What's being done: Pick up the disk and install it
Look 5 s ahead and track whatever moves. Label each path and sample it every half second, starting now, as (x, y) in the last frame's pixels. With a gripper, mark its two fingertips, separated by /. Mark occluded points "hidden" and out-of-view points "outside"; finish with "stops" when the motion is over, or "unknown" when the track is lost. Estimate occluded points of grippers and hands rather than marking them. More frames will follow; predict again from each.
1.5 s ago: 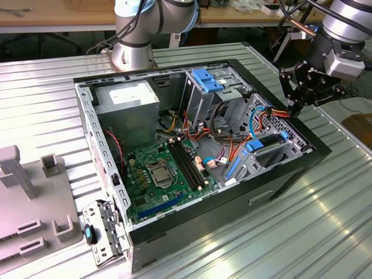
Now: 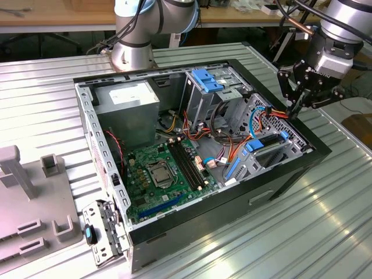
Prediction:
black SATA power connector with coloured wires: (289, 117) (289, 118) (288, 118) (288, 119) (287, 119) (286, 119) (286, 120) (285, 120) (284, 121) stops

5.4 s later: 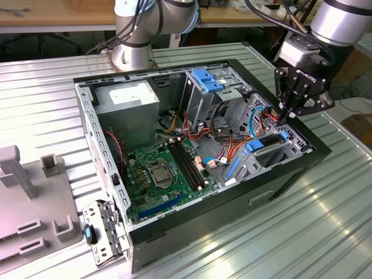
black SATA power connector with coloured wires: (280, 122) (278, 124) (277, 126) (275, 127) (274, 129) (273, 131) stops
gripper: (286, 117)/(288, 119) (281, 120)/(283, 122) (281, 122)/(283, 124) (280, 123)/(282, 125) (280, 126)/(282, 128) (279, 127)/(281, 129) (279, 128)/(281, 130) stops

